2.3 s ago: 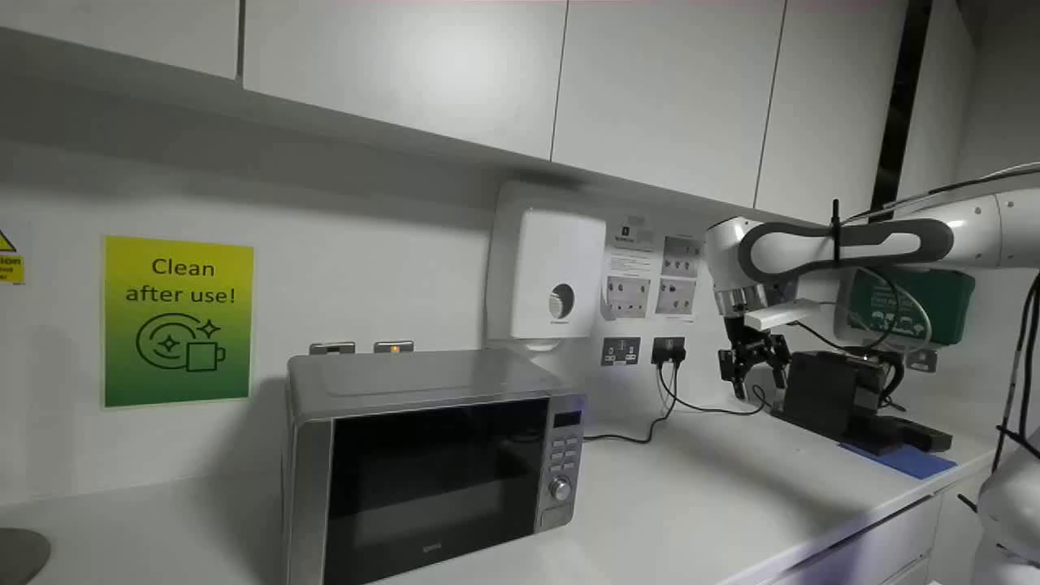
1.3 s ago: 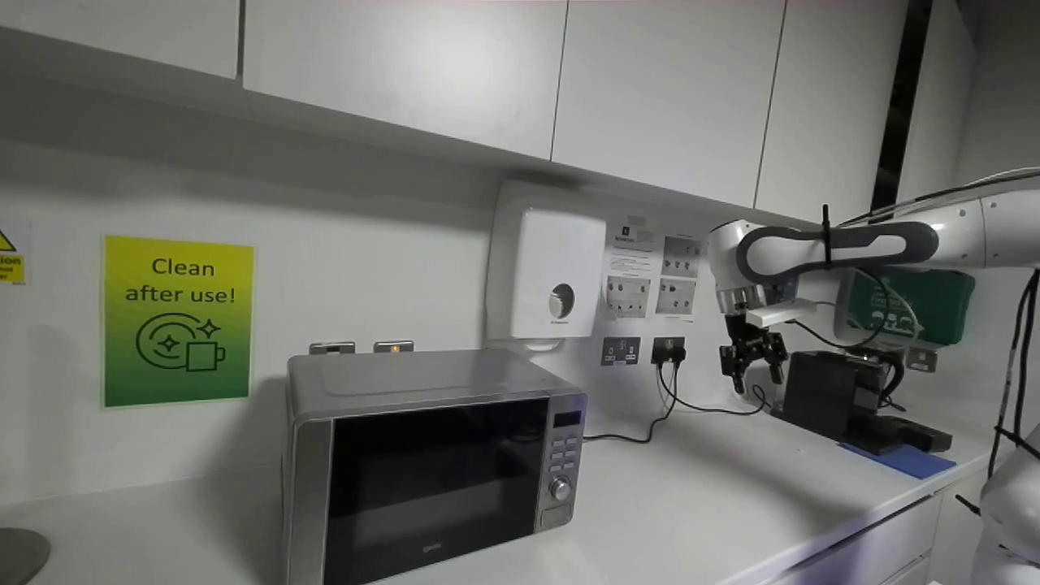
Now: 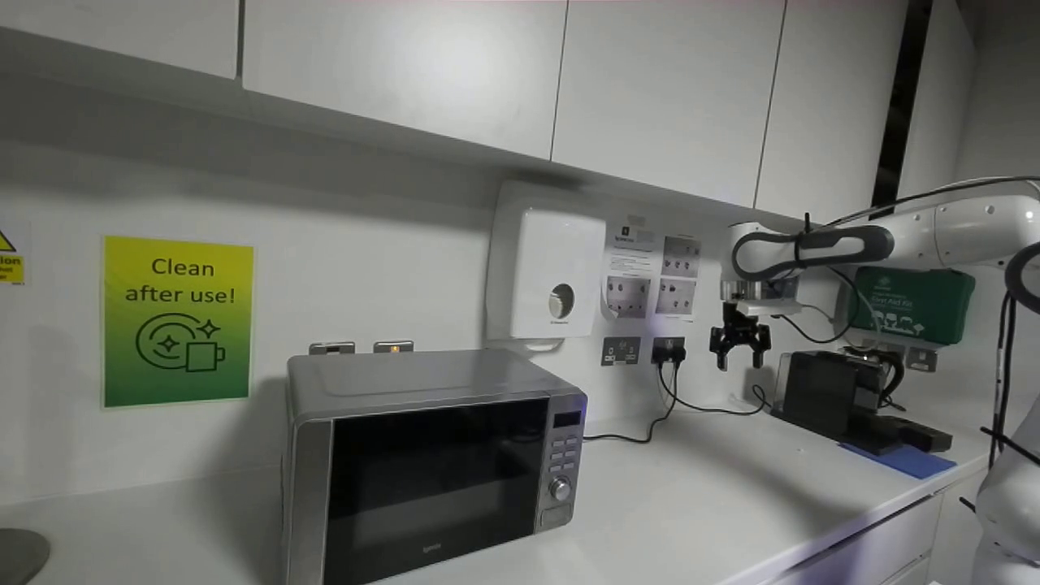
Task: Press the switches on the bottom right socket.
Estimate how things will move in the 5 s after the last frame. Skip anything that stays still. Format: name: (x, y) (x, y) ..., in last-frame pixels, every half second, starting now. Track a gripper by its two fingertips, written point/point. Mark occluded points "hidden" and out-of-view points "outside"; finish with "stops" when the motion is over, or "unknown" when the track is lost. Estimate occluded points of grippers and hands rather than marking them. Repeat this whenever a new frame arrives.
gripper: (755, 368)/(724, 371) (749, 366)/(717, 367) (739, 363)/(709, 366) (743, 359)/(714, 363) (742, 360)/(713, 365) (740, 363)/(710, 366) (727, 366)/(696, 362) (716, 361)/(686, 354) (706, 361)/(687, 355) (694, 356)/(693, 356) (688, 351)/(688, 351)

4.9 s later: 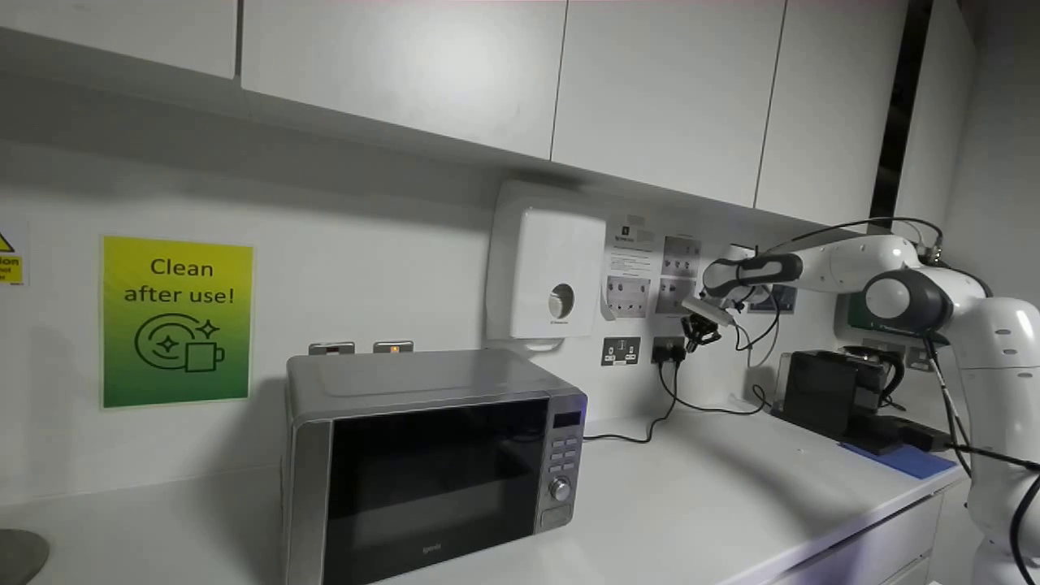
gripper: (689, 352)/(689, 352) (685, 350)/(685, 349) (684, 350)/(684, 350) (681, 350)/(680, 350) (675, 352)/(675, 351) stops

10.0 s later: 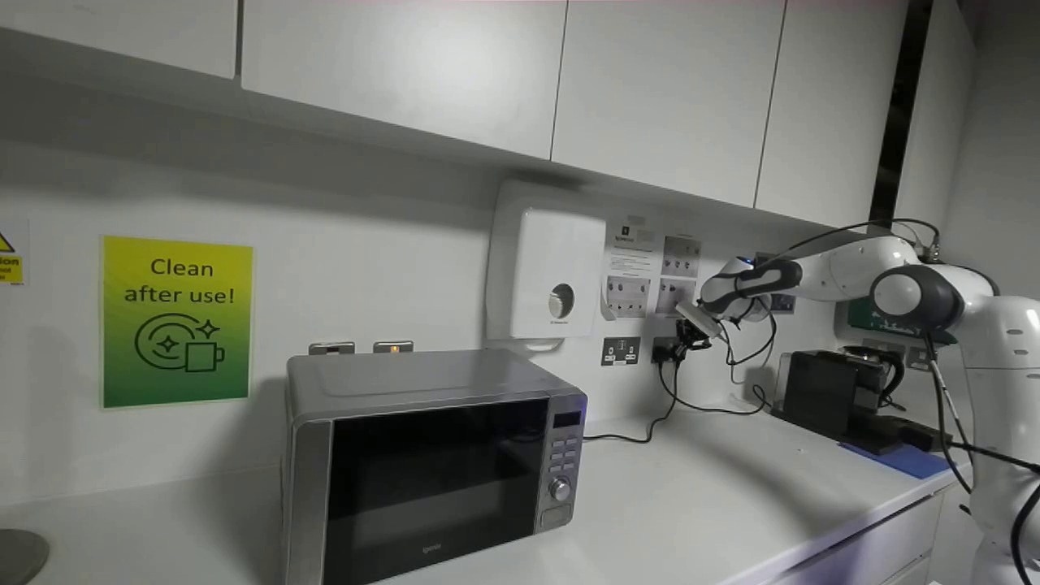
gripper: (678, 354)/(678, 354) (673, 349)/(673, 349) (670, 347)/(670, 347) (673, 346)/(672, 345) (672, 346)/(672, 346) (672, 352)/(671, 352) (671, 353)/(671, 352) (672, 356)/(672, 356) (680, 360)/(680, 360) (697, 373)/(696, 373) (722, 384)/(722, 384)

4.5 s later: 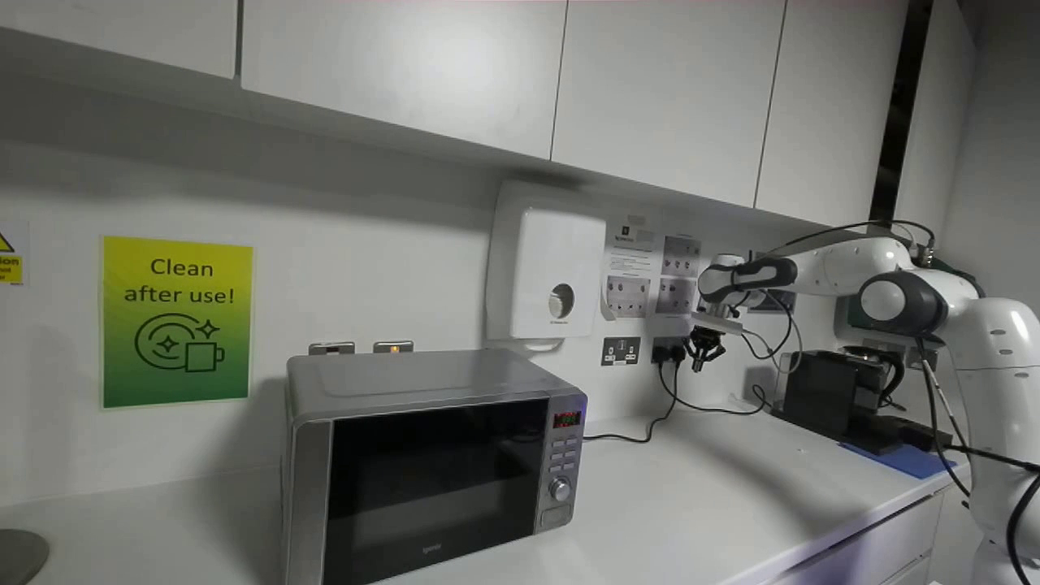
gripper: (696, 372)/(695, 372) (721, 383)/(720, 383) (733, 383)/(733, 383) (733, 382)/(733, 382) (733, 389)/(733, 389) (745, 414)/(744, 414) (769, 425)/(769, 425) (789, 423)/(789, 423) (789, 420)/(789, 420) (783, 407)/(783, 407) (775, 401)/(774, 401)

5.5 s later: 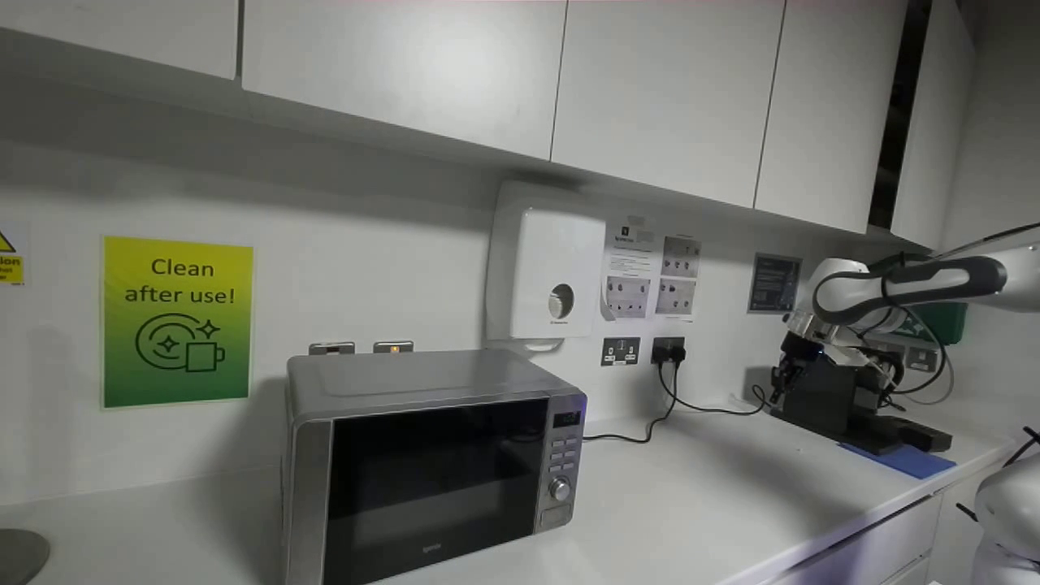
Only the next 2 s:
gripper: (772, 404)/(772, 404) (777, 405)/(774, 406) (783, 402)/(771, 406) (791, 411)/(770, 420) (794, 429)/(772, 441)

